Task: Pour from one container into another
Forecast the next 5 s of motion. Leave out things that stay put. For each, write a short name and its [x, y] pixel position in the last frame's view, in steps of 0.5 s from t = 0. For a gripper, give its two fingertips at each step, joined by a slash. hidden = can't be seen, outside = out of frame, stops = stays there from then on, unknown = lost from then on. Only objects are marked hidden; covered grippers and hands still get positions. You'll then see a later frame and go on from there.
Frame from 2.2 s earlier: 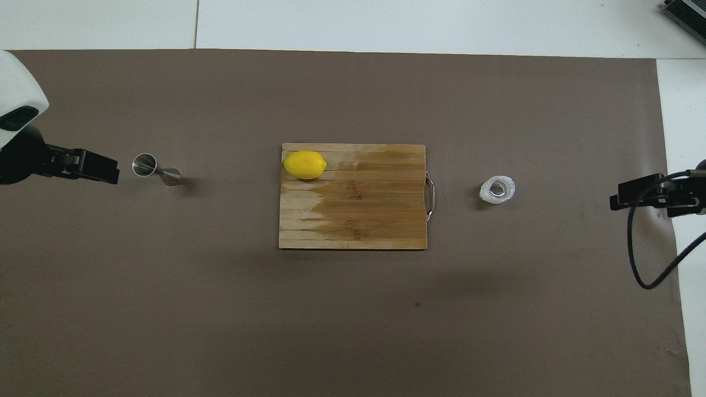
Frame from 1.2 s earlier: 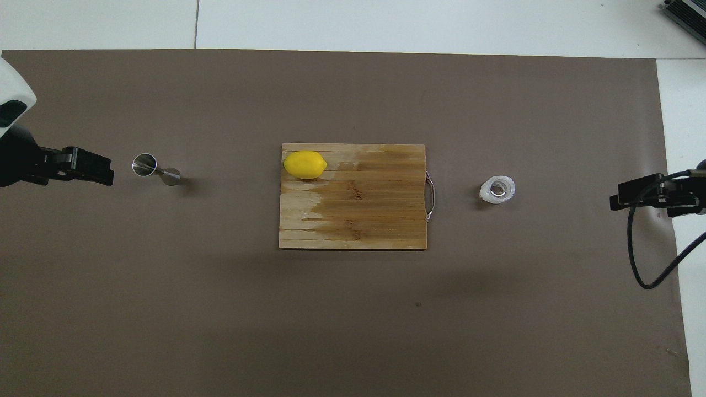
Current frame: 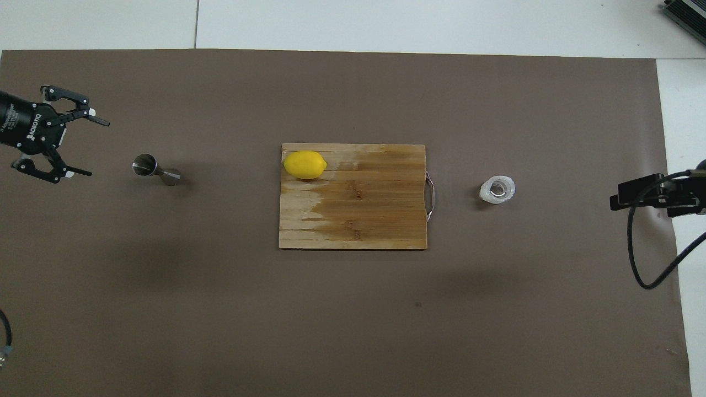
metal jigger: [154, 169] [154, 169] [154, 169] [154, 169] [154, 169] [154, 168] [146, 158] [162, 158] [269, 167] [335, 172] [352, 172]
robot's left gripper: [98, 123]/[88, 167] [111, 146]/[112, 185] [131, 167]/[136, 203] [154, 159]/[163, 195] [154, 157]/[164, 192] [160, 160]/[167, 178] [152, 153]/[156, 163] [191, 154]/[194, 165] [293, 159]/[297, 170] [333, 167]/[340, 176] [348, 173]/[355, 182]

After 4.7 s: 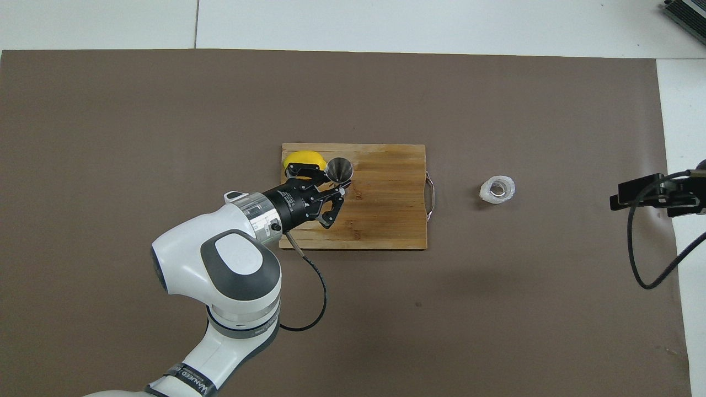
metal jigger: [340, 172] [363, 171] [370, 171] [372, 173] [369, 169] [368, 164] [365, 161] [368, 172] [369, 182] stops
robot's left gripper: [339, 169]/[346, 178] [359, 171]/[366, 179] [366, 169]/[372, 177] [367, 172]/[373, 180] [355, 160]/[362, 169] [359, 159]/[365, 167] [358, 156]/[363, 165] [365, 170]/[370, 180] [368, 175]/[372, 185] [366, 174]/[372, 187] [354, 164]/[372, 199]

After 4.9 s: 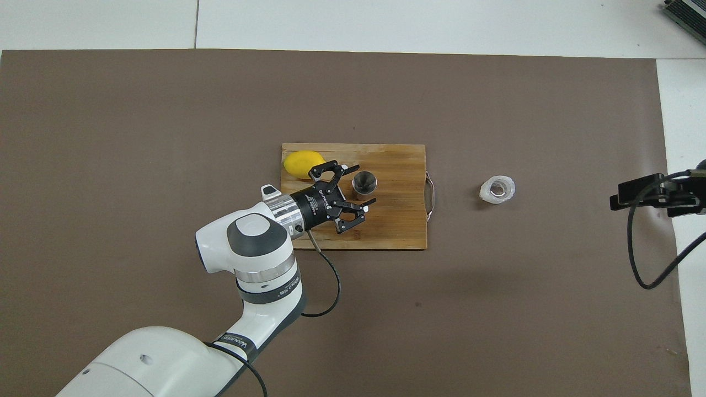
robot's left gripper: [357, 166]/[372, 195] [348, 162]/[359, 201] [331, 157]/[328, 197] [289, 148]/[271, 182] [245, 115]/[216, 143] [223, 91]/[180, 108] [182, 102]/[130, 111] [132, 158]/[70, 162] [106, 178]/[45, 179] [104, 190]/[44, 188] [112, 193]/[52, 191]
robot's right gripper: [669, 210]/[615, 203] [669, 210]/[615, 203] [669, 210]/[615, 203] [669, 213]/[615, 210] [657, 201]/[615, 225] [623, 175]/[609, 220] [563, 166]/[562, 208] [525, 160]/[522, 200] [506, 170]/[505, 208] [492, 170]/[492, 208] [485, 181]/[485, 201]

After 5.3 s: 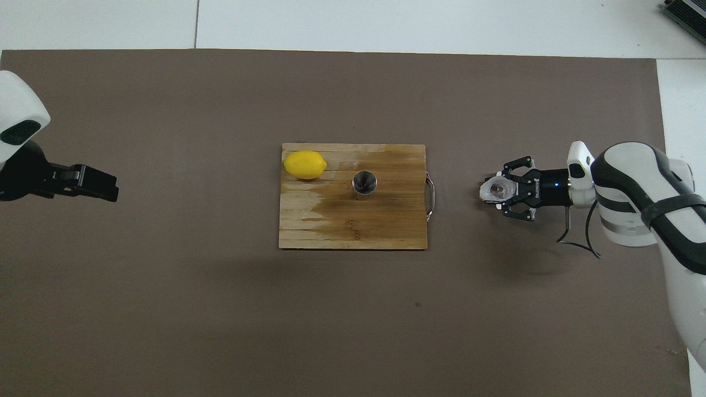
small clear glass: [498, 190] [465, 179] [425, 166] [409, 170] [386, 178] hidden hidden hidden hidden [381, 168] [403, 157]
robot's right gripper: [485, 176]/[485, 196] [454, 157]/[451, 178] [416, 162]/[412, 184] [398, 169]/[394, 191] [397, 167]/[394, 190] [392, 164]/[389, 187] [388, 166]/[386, 189] [390, 164]/[387, 187] [387, 160]/[383, 183] [385, 159]/[382, 182] [400, 146]/[396, 170]

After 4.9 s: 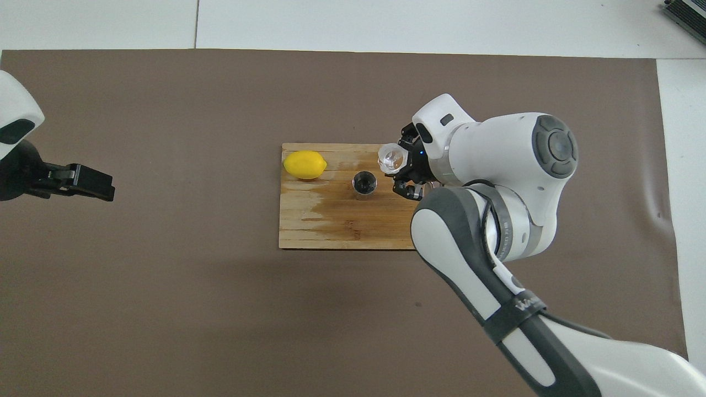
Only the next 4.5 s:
small clear glass: [393, 159] [442, 151] [499, 175] [508, 192] stops
robot's right gripper: [391, 151]/[388, 174] [437, 142]/[434, 165] [491, 165]/[489, 185] [499, 184]/[497, 204] [506, 172]/[503, 209] [540, 175]/[535, 215] [558, 187]/[543, 220] [568, 196]/[535, 216] [588, 206]/[543, 215] [658, 212]/[599, 213]

